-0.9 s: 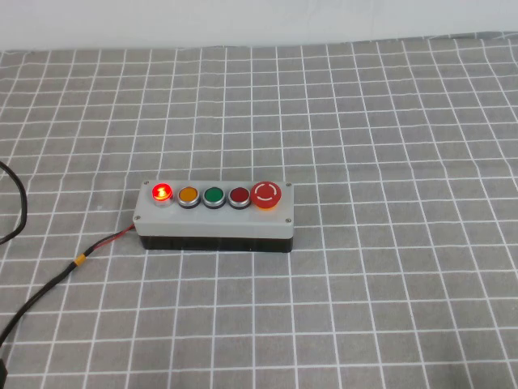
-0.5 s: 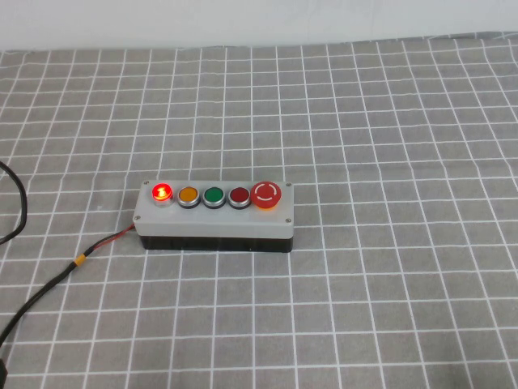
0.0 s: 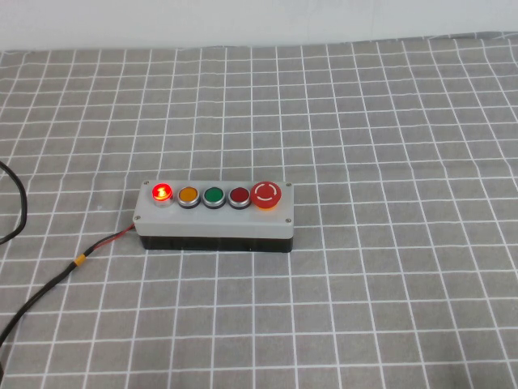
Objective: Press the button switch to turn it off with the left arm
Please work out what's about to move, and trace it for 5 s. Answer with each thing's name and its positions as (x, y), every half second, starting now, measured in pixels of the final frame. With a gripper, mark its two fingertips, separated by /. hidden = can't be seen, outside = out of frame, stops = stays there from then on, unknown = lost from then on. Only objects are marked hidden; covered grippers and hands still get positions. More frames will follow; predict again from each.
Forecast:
robot's left gripper: outside outside outside (60, 259)/(60, 259) (157, 184)/(157, 184) (153, 184)/(153, 184) (156, 187)/(156, 187) (158, 191)/(158, 191) (147, 155)/(147, 155) (60, 154)/(60, 154) (25, 292)/(25, 292)

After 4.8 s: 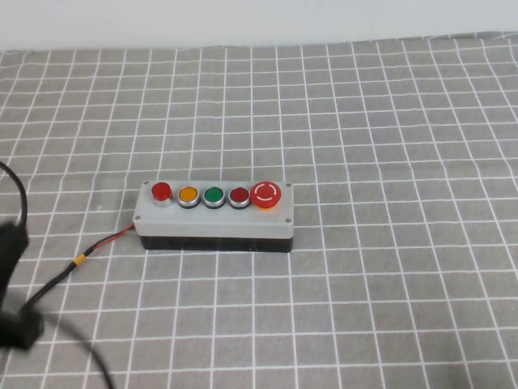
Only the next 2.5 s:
robot's left gripper: (19, 241)/(19, 241) (29, 303)/(29, 303) outside outside stops

